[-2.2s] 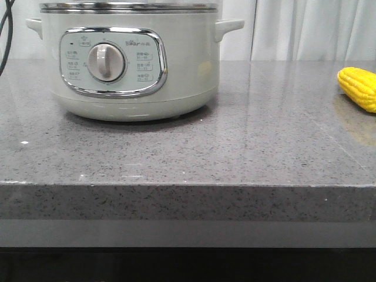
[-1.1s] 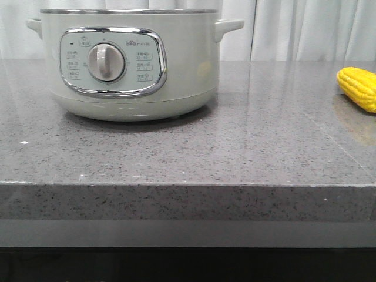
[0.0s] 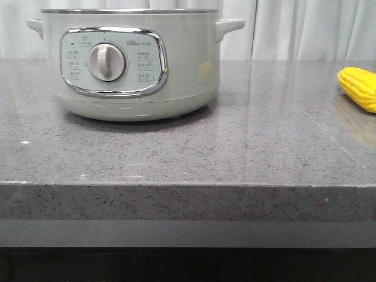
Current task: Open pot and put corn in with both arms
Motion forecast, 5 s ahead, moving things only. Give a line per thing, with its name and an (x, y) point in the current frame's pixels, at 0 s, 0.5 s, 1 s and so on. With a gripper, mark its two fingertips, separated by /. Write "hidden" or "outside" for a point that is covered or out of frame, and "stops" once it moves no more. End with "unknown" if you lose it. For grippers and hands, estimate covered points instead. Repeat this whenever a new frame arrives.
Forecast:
yellow corn cob: (361, 89) (362, 89) (363, 89) (361, 86) (362, 54) (368, 2) hidden (155, 5) hidden hidden hidden
robot's right gripper: outside (373, 38)/outside (346, 74)/outside (347, 94)/outside (352, 70)/outside outside outside outside (128, 6)/(163, 11) outside outside

